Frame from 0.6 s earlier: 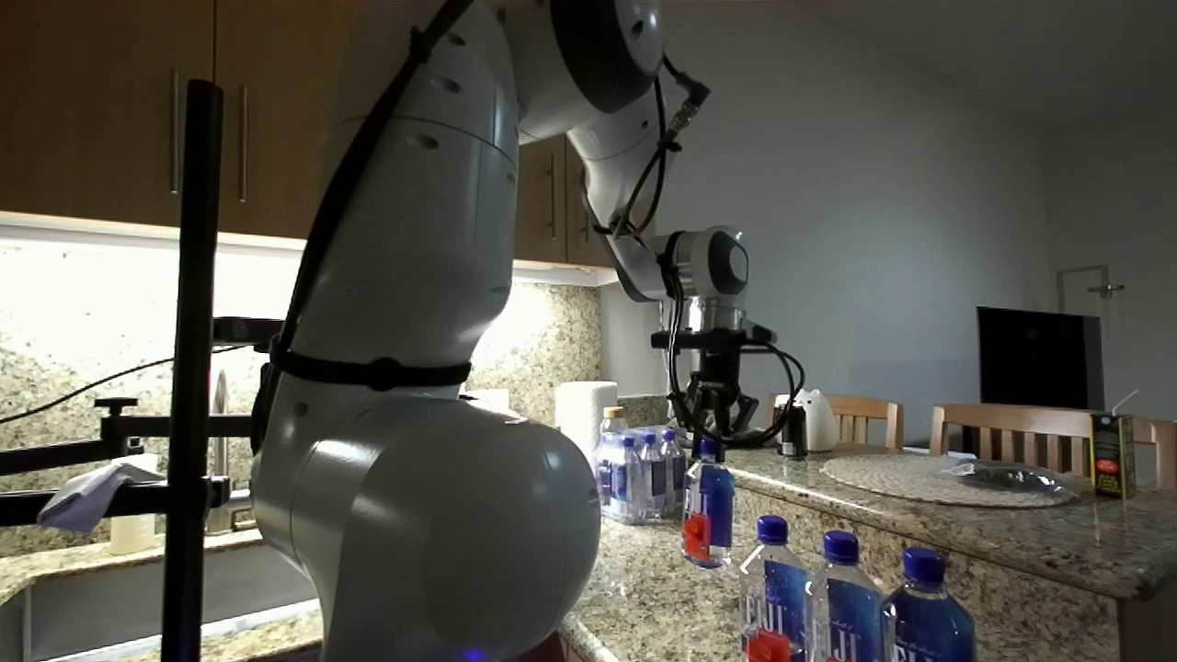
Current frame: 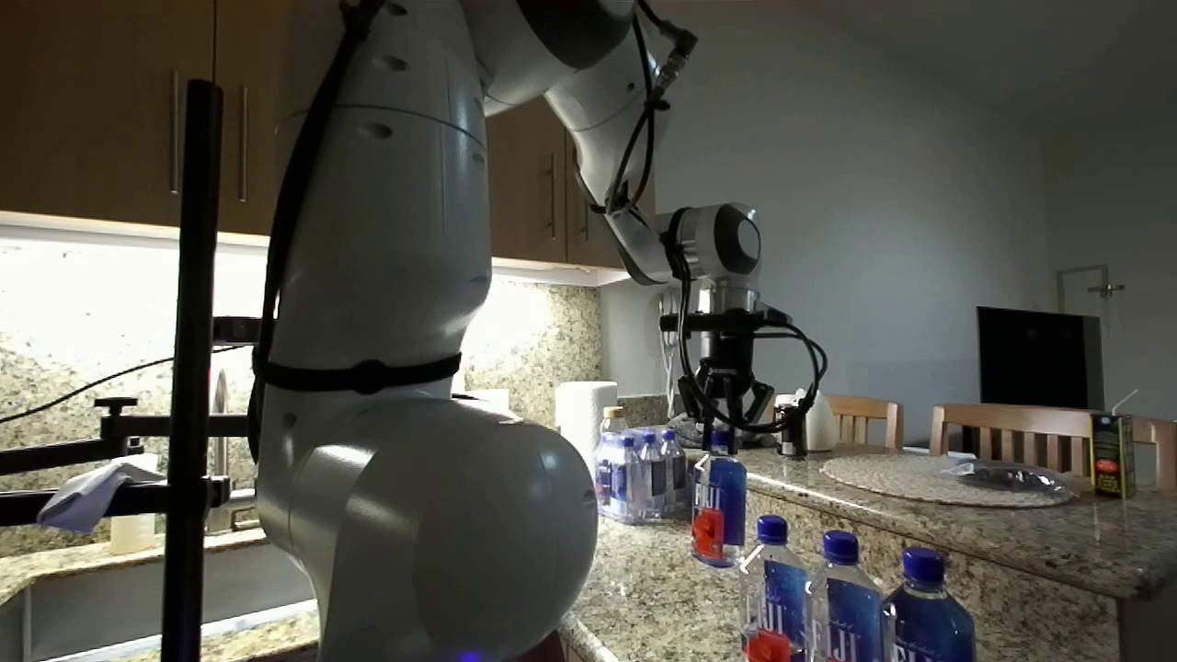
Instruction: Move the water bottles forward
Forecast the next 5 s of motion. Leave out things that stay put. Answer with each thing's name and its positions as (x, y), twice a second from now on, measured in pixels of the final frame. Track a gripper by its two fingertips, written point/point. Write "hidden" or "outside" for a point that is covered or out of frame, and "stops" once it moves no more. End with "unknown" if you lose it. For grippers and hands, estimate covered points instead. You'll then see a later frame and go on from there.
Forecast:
Fiji water bottle with blue cap: (719, 504) (714, 526) (710, 541) (706, 547) (702, 553) (701, 560) (702, 568) (705, 579) (706, 588) (709, 594) (717, 595)
gripper: (732, 454)/(710, 451) (730, 473)/(708, 470) (720, 494)/(698, 490) (720, 504)/(697, 501) (715, 494)/(692, 491) (716, 498)/(692, 494) (718, 506)/(693, 502) (716, 517)/(692, 513) (717, 526)/(693, 521) (722, 529)/(696, 525) (728, 530)/(703, 526)

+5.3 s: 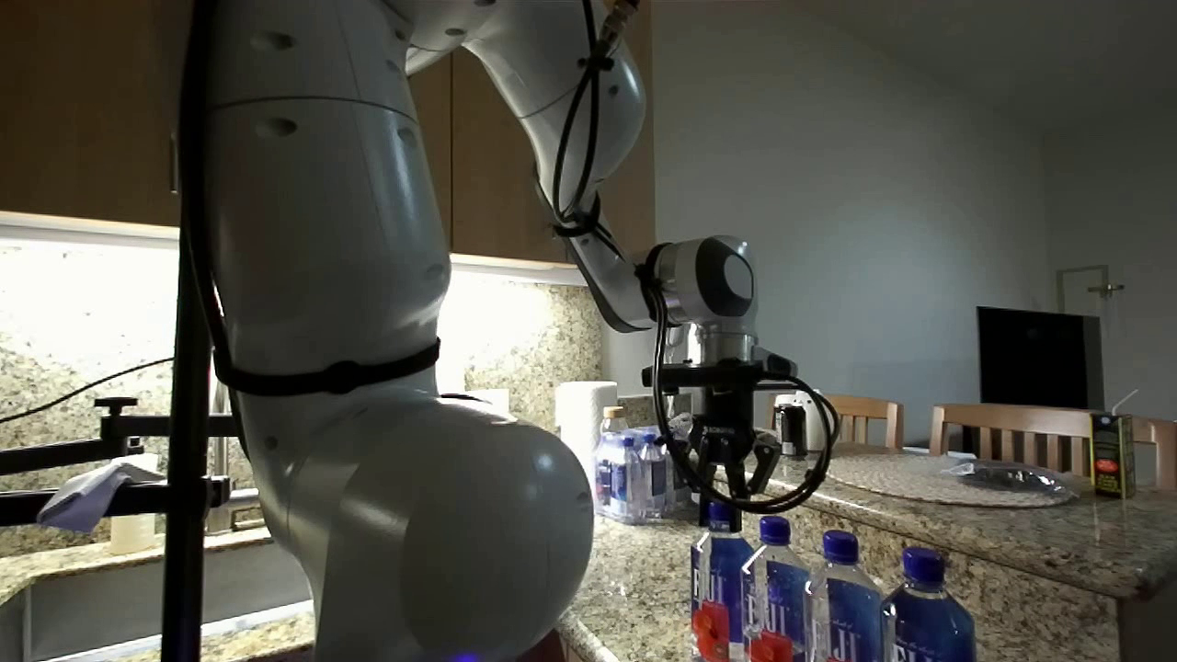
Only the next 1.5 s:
gripper: (735, 532)/(709, 527) (740, 530)/(706, 525) (756, 516)/(691, 507) (756, 462)/(690, 458)

